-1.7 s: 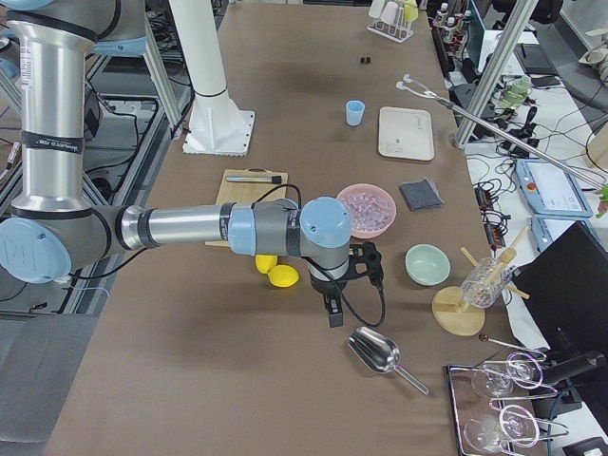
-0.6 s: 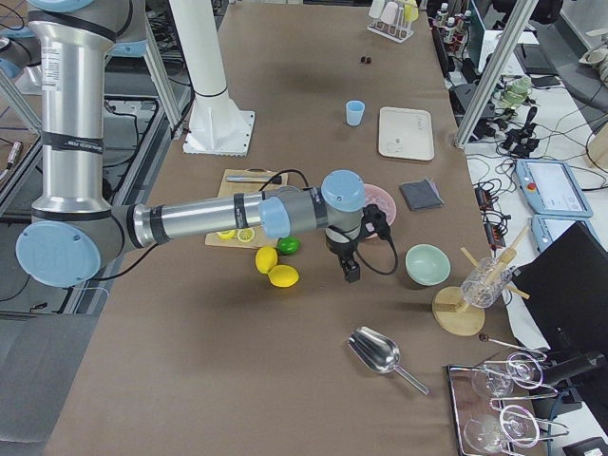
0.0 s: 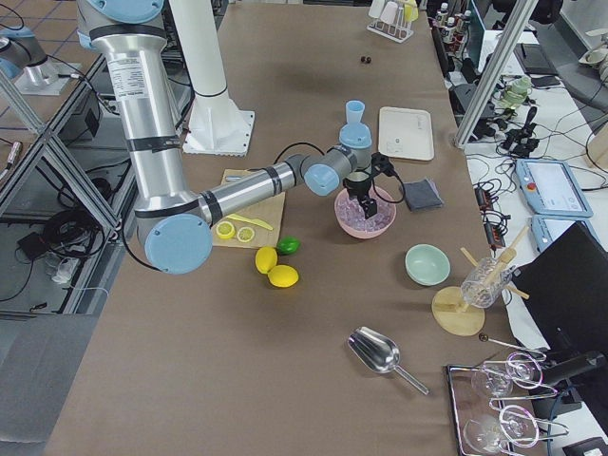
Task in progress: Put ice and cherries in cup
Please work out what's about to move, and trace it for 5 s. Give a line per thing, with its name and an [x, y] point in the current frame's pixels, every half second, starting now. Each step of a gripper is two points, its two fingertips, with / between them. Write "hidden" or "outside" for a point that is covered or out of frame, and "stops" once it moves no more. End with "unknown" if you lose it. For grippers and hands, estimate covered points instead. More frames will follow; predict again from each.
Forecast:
clear ice cube: [367, 223] [367, 223] [367, 223] [367, 223] [367, 223] [367, 223] [367, 223] [367, 223] [367, 222] [375, 194] [371, 155]
robot's right gripper: [353, 200]/[368, 218] [360, 205]/[373, 220] [360, 202]/[367, 212] [357, 216]/[370, 220] [353, 218]/[363, 222] [354, 220]/[364, 223] [358, 221]/[368, 224] [359, 223]/[368, 226] [364, 223]/[368, 224] [374, 192]/[378, 194] [378, 134]/[379, 137]

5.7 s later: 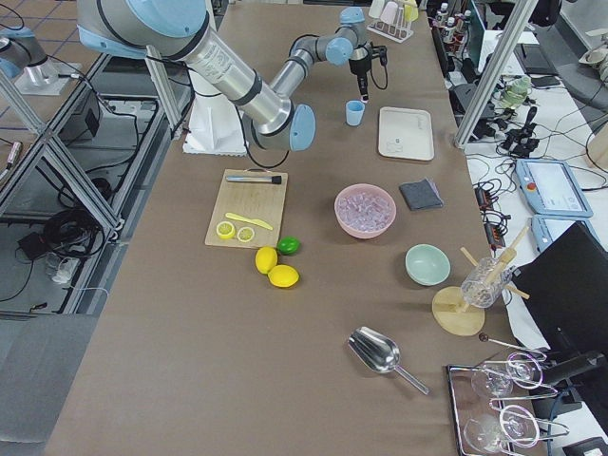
robot's right gripper: [366, 97]/[366, 100] [358, 100]/[358, 104] [356, 99]/[357, 105] [371, 117]/[375, 133] [374, 170]/[382, 186] [366, 194]/[374, 211] [364, 203]/[371, 217] [362, 207]/[366, 216] [360, 208]/[362, 214] [373, 144]/[375, 150] [370, 100]/[370, 105]

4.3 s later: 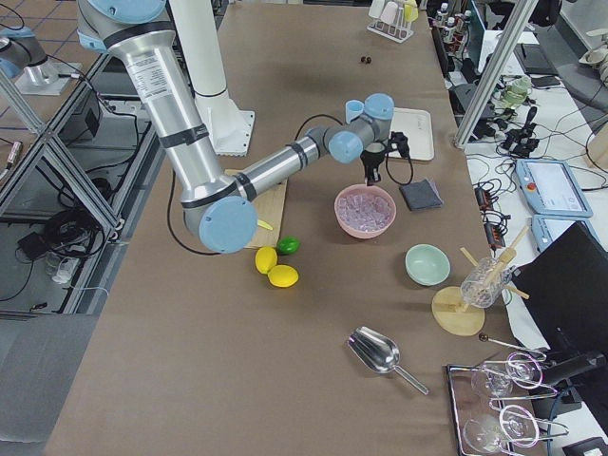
robot's right gripper: [367, 178]/[369, 184] [372, 113]/[372, 117] [362, 94]/[362, 98] [358, 94]/[358, 99] [359, 108]/[362, 122] [359, 154]/[366, 170] [355, 185]/[365, 201] [360, 186]/[363, 200] [367, 195]/[365, 211] [365, 193]/[363, 208] [360, 197]/[359, 205]

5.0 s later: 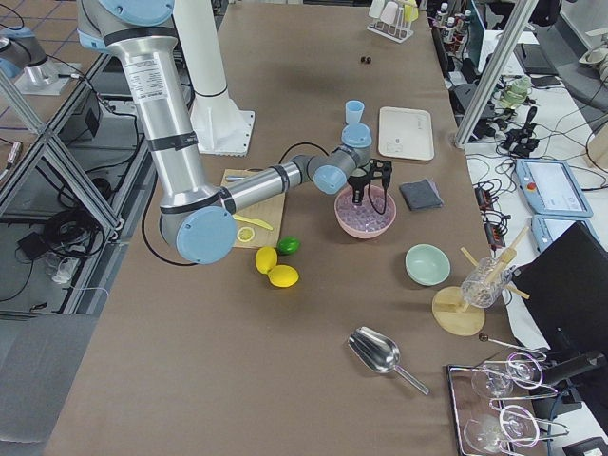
clear ice cube: [356, 204] [361, 185] [365, 165] [360, 138] [356, 112] hidden hidden hidden hidden hidden hidden
robot's left gripper: outside outside outside outside outside outside outside outside outside/[359, 2] [359, 11]/[355, 20] [363, 38]/[357, 46]
robot's right gripper: [360, 197]/[359, 205] [358, 192]/[357, 199] [368, 158]/[368, 165] [366, 113]/[365, 118] [360, 93]/[358, 98] [357, 97]/[355, 105] [357, 107]/[357, 124] [369, 168]/[377, 190] [356, 248]/[367, 278] [334, 272]/[341, 305] [314, 278]/[319, 311]

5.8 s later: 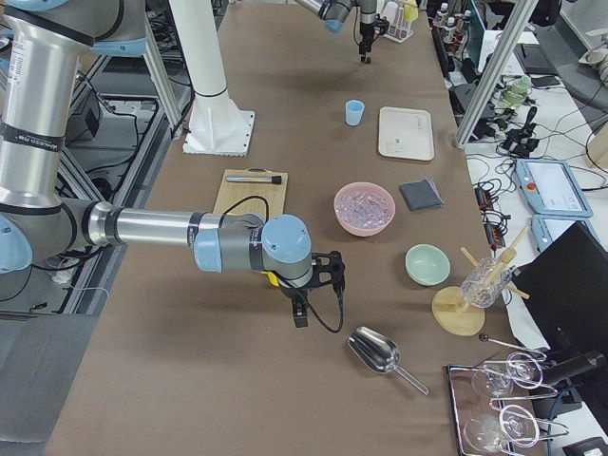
pair of dark cherries: [366, 60] [366, 60] [371, 62] [376, 65] [369, 80] hidden hidden hidden hidden hidden hidden
robot's left gripper: [368, 53]/[362, 61] [364, 58]/[359, 65] [365, 61]/[364, 64] [375, 63]/[375, 65] [364, 84]/[365, 86] [351, 98]/[352, 100] [349, 100]/[349, 102] [349, 96]/[351, 102] [364, 59]/[366, 68] [367, 13]/[366, 21] outside

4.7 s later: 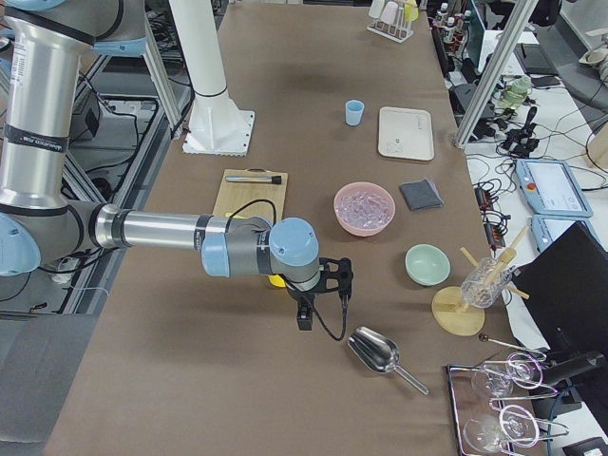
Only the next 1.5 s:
robot's left gripper: outside/[358, 6] outside outside outside

